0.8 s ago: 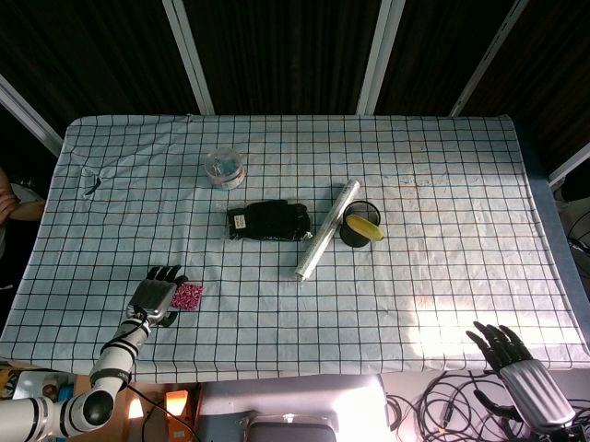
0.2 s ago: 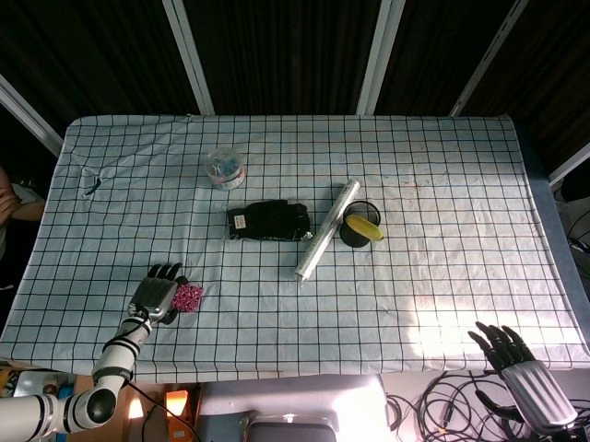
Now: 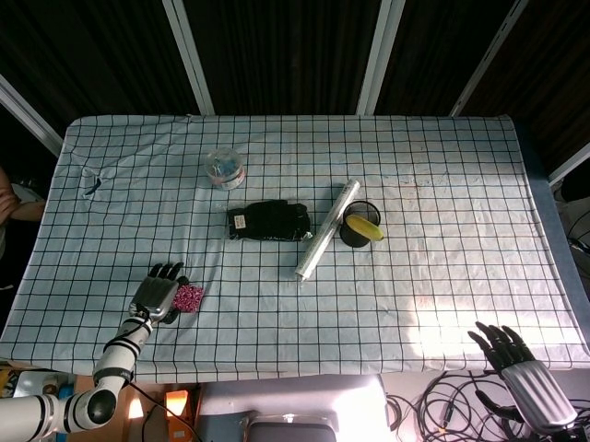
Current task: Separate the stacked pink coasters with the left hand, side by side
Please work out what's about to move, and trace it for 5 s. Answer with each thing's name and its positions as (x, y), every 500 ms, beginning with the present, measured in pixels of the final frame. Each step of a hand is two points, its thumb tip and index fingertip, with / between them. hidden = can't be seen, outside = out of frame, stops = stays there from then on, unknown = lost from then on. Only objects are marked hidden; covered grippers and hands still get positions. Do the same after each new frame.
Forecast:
pink patterned coaster: (184, 296) (183, 296) (155, 292) (131, 289) stops
pink patterned coaster: (183, 296) (183, 296) (183, 296) (183, 296) (183, 296) (183, 296) (183, 296) (183, 296) (182, 296) (172, 294) (151, 305)
left robot hand: (179, 309)/(189, 282) (176, 307)/(186, 281) (151, 304)/(158, 278) (134, 304)/(140, 275) (159, 310)/(170, 271) (170, 310)/(182, 277) (174, 311)/(184, 280) (176, 311)/(186, 282) (175, 308)/(184, 281) (165, 306)/(174, 279) (144, 317)/(153, 289)

